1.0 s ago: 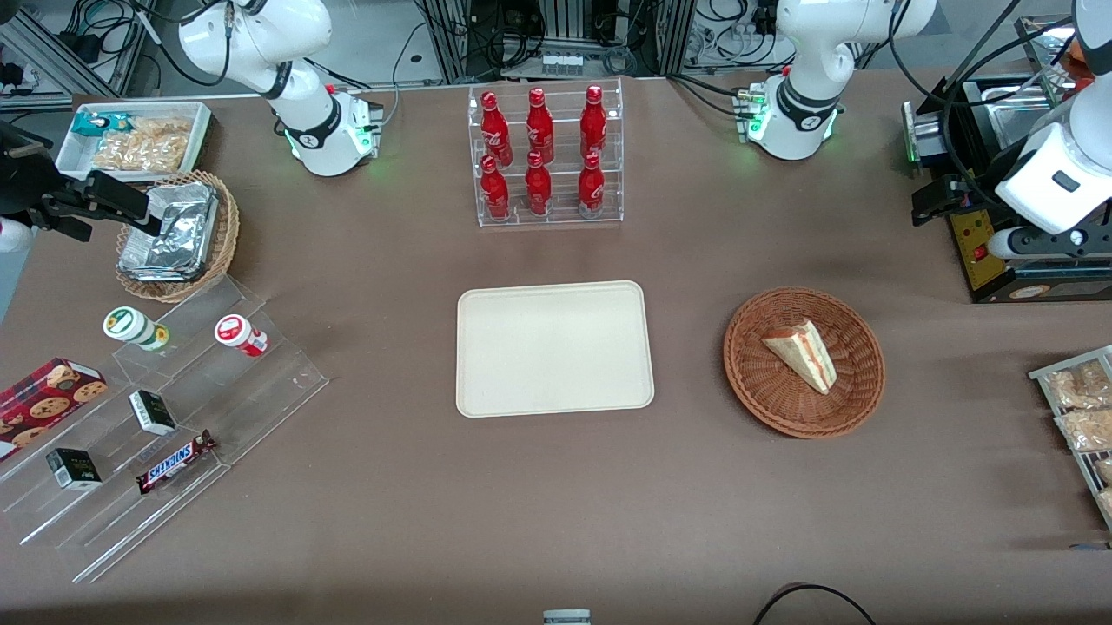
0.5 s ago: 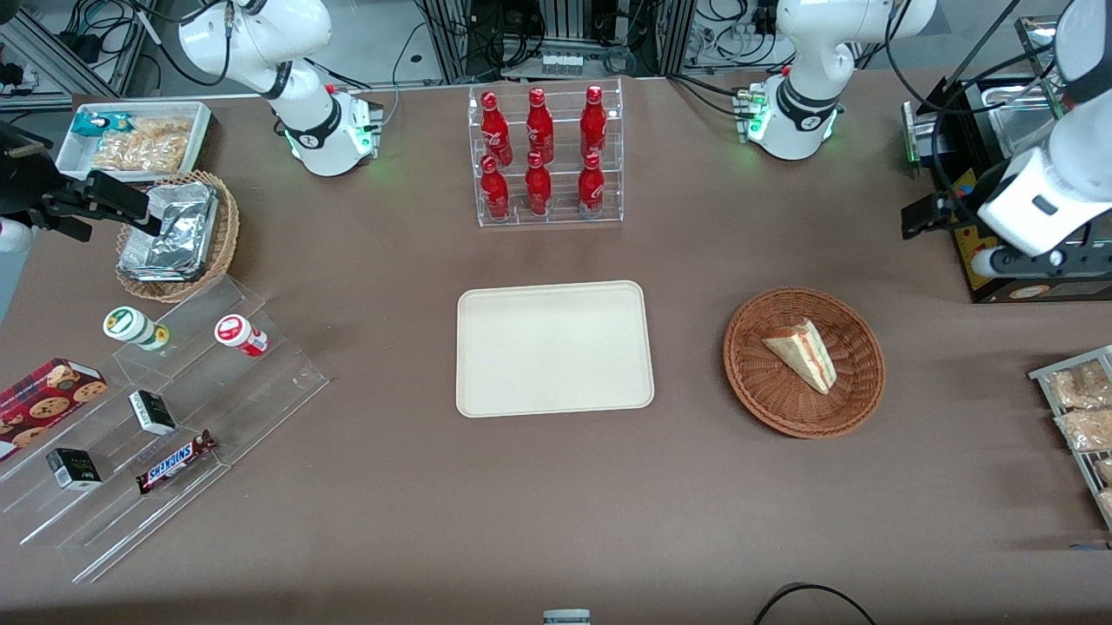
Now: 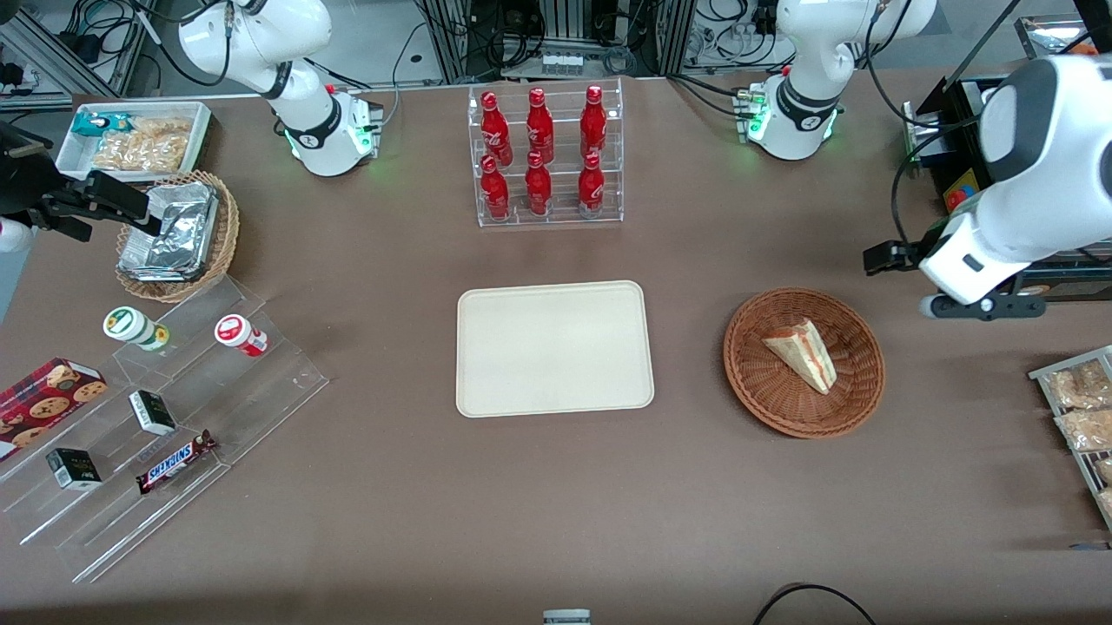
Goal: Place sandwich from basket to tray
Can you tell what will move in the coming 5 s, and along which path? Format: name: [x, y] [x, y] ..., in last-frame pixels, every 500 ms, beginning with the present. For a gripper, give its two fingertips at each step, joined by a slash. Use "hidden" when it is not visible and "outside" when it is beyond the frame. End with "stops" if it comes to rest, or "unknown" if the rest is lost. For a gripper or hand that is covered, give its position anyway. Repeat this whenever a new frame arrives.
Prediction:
triangular sandwich: [801, 354] [801, 354] [801, 354] [801, 354] [801, 354] [800, 353] [798, 346] [783, 339] [694, 342] [605, 358] [575, 357]
gripper: [872, 269]/[933, 268] [820, 299]/[873, 293] [801, 331]/[840, 304] [797, 347]/[825, 311] [792, 356]/[815, 319] [787, 355]/[807, 322] [797, 343]/[803, 332] [780, 325]/[786, 319] [689, 318]/[697, 316] [603, 333]/[611, 332] [562, 330]/[569, 328]

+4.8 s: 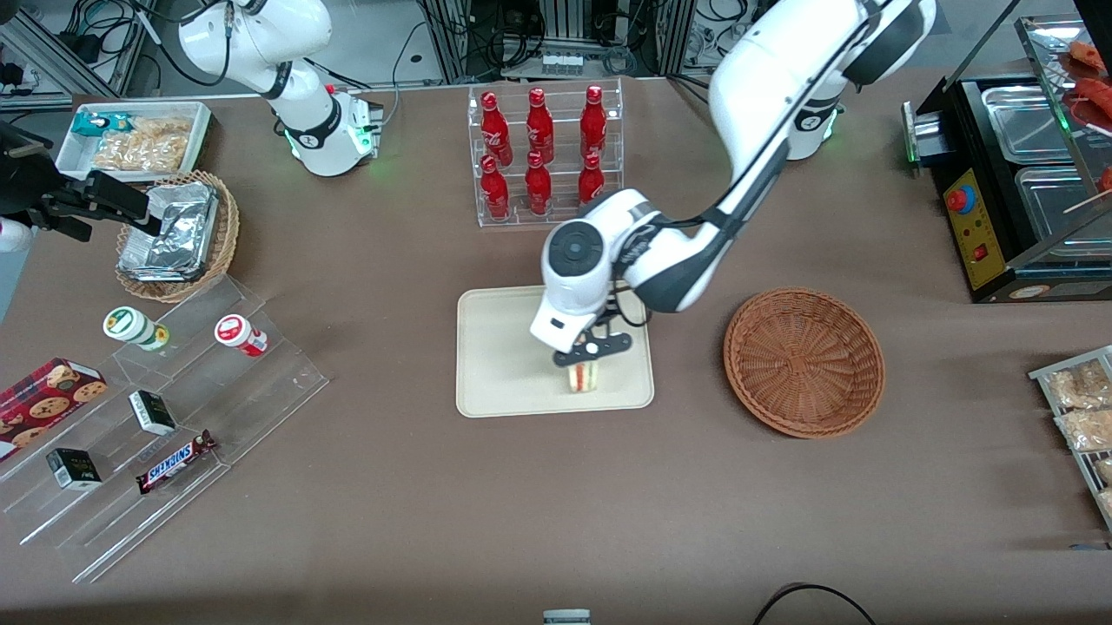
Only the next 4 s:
triangular sandwich: [582, 356] [564, 357] [556, 351] stops
gripper: [578, 333]/[585, 331] [557, 335]/[564, 334] [546, 330]/[561, 326] [529, 341]/[573, 327] [562, 348]/[612, 331] [658, 339]/[710, 319] [749, 319]/[806, 307] [836, 258]/[901, 258] [915, 229]/[985, 231]

